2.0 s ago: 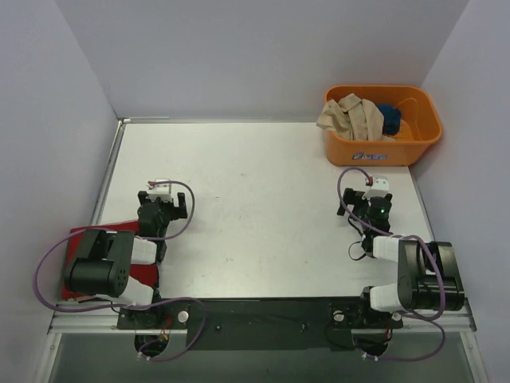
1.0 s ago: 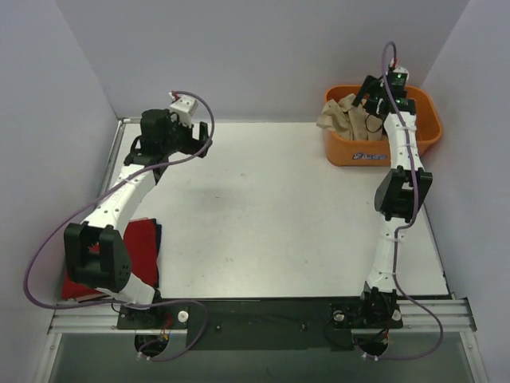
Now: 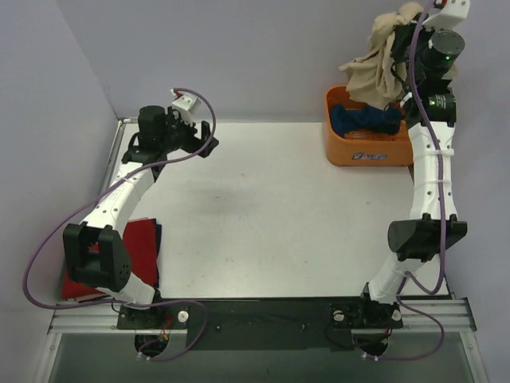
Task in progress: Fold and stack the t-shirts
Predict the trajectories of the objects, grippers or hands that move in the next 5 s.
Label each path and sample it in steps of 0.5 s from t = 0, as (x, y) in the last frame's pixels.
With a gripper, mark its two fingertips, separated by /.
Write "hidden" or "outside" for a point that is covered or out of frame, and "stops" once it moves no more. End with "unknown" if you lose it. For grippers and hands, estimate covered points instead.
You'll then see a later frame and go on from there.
tan t-shirt: (386, 59) (254, 107) (246, 160) (240, 191) (242, 188) (263, 170) (242, 188) (257, 176) (285, 200) (281, 203) (264, 192)
robot's left gripper: (197, 130)/(218, 141) (183, 122)/(204, 132) (180, 162)/(197, 174) (211, 205)/(218, 222) (203, 203)/(203, 203) (142, 136)/(142, 136) (147, 119)/(147, 119) (203, 176)/(203, 176) (206, 176)/(220, 192) (190, 188)/(208, 199) (184, 185)/(204, 196)
robot's right gripper: (396, 28)/(400, 28) (279, 62)/(282, 60) (285, 151)/(306, 157) (265, 180)/(285, 178) (280, 174)/(283, 173) (335, 127)/(338, 126) (288, 153)/(291, 153) (283, 91)/(285, 90) (263, 135)/(289, 131) (296, 223)/(319, 225) (281, 204)/(283, 204)

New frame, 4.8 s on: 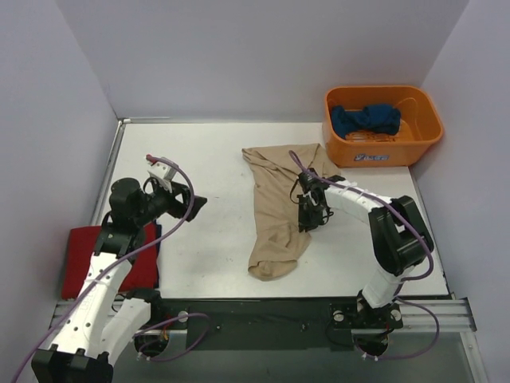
tan t-shirt: (281, 203) (231, 171) (243, 214) (265, 233) (273, 230) (279, 224) (275, 206) (268, 184) stops
robot's left gripper: (187, 186)/(206, 198) (150, 163)/(175, 169) (169, 158)/(183, 171) (202, 241)/(205, 253) (211, 263)/(213, 274) (210, 253)/(210, 253) (136, 88)/(136, 88) (187, 213)/(188, 228) (191, 226)/(193, 235) (187, 236)/(193, 242) (184, 227)/(191, 232)
robot's right gripper: (300, 230)/(303, 230) (224, 116)/(226, 114) (295, 149)/(297, 150) (312, 200)/(314, 201) (315, 200)/(317, 200) (321, 196)/(323, 197) (333, 81)/(335, 82) (311, 192)/(316, 195) (336, 201)/(353, 207) (317, 238)/(331, 243) (323, 240)/(325, 241)

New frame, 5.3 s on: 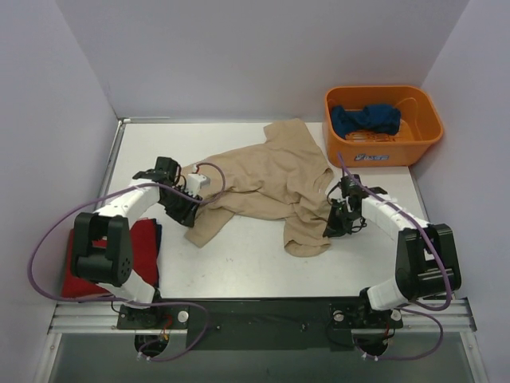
tan t-shirt: (269, 184) (267, 182) (259, 171) (242, 152) (234, 152) (241, 171) (247, 190) (249, 195) (251, 197) (261, 209) (259, 204)
robot's left gripper: (187, 220)/(194, 226) (189, 234)/(189, 234) (149, 144)/(149, 144) (123, 72)/(123, 72) (104, 14)/(104, 14) (112, 100)/(112, 100) (150, 227)/(150, 227) (148, 224)/(148, 224) (148, 221)/(148, 221) (152, 228)/(152, 228) (164, 208)/(164, 208)
robot's right gripper: (324, 235)/(326, 236) (327, 231)/(329, 232) (362, 161)/(365, 162) (354, 90)/(357, 91) (353, 29)/(355, 31) (329, 140)/(332, 140) (301, 260)/(319, 259) (313, 261)/(329, 265) (313, 267)/(315, 269) (323, 277)/(325, 279) (322, 226)/(324, 227)

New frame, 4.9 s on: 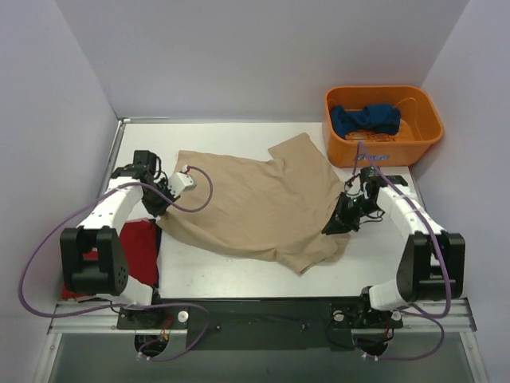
tan t-shirt: (260, 205) (257, 197) (257, 197) (257, 197) (259, 198) (262, 199) (268, 221) (267, 223) stops
robot's left gripper: (163, 213)/(163, 213) (162, 195)/(162, 195) (158, 191)/(166, 199) (163, 189)/(170, 199) (172, 216)/(175, 231) (173, 224)/(173, 224) (181, 258)/(181, 258) (179, 262)/(179, 262) (179, 261)/(179, 261) (172, 260)/(172, 260) (171, 258)/(172, 269)
robot's right gripper: (322, 232)/(324, 234) (326, 201)/(328, 203) (322, 197)/(332, 200) (340, 213)/(354, 219) (337, 236)/(346, 243) (356, 240)/(358, 242) (371, 245)/(376, 253) (360, 244)/(371, 257) (352, 253)/(363, 263) (366, 259)/(368, 262) (362, 259)/(371, 268)

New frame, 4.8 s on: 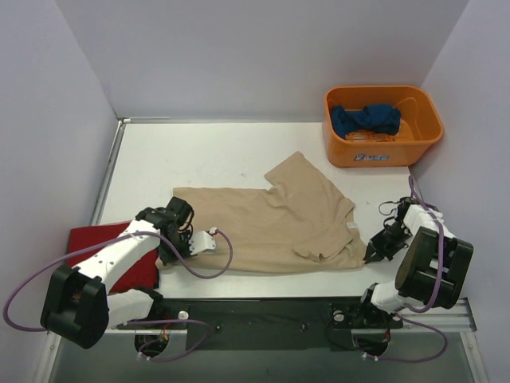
tan t-shirt: (268, 226) (266, 227) (266, 227) (266, 227) (266, 227) (266, 227) (266, 227) (265, 228) (263, 233) (264, 244) (264, 246)
robot's left gripper: (173, 262)/(173, 262) (175, 246)/(176, 261) (187, 207)/(193, 213) (172, 199)/(180, 203) (167, 189)/(176, 191) (166, 191)/(179, 190) (170, 194)/(184, 193) (182, 188)/(182, 188) (175, 191)/(175, 191) (168, 218)/(168, 218) (164, 226)/(169, 234)
robot's right gripper: (365, 261)/(367, 263) (370, 241)/(380, 252) (319, 246)/(321, 246) (303, 259)/(305, 259) (290, 205)/(302, 205) (293, 165)/(308, 163) (296, 166)/(302, 165) (294, 169)/(297, 169) (322, 200)/(325, 200) (341, 237)/(343, 238) (340, 247)/(343, 248)

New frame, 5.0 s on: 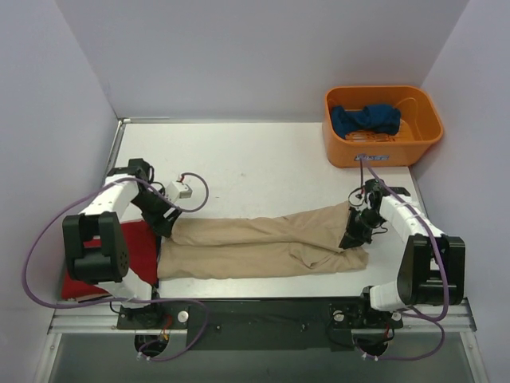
tan t-shirt: (264, 246) (264, 246) (264, 246) (264, 246) (261, 246) (254, 241) (243, 227) (242, 225) (241, 225) (240, 219) (241, 212)
robot's left gripper: (162, 223)/(170, 236) (177, 223)/(178, 237) (174, 238)/(174, 241) (179, 197)/(185, 211) (182, 215)/(186, 221) (179, 239)/(179, 239) (186, 257)/(186, 257) (181, 240)/(183, 248) (182, 238)/(186, 246) (182, 251)/(186, 259) (192, 245)/(197, 254)
robot's right gripper: (340, 247)/(342, 248) (339, 246)/(341, 247) (336, 250)/(347, 255) (345, 212)/(362, 218) (337, 214)/(340, 215) (307, 184)/(310, 184) (277, 157)/(279, 158) (266, 129)/(288, 138) (307, 174)/(319, 176) (301, 177)/(304, 178) (282, 142)/(284, 144)

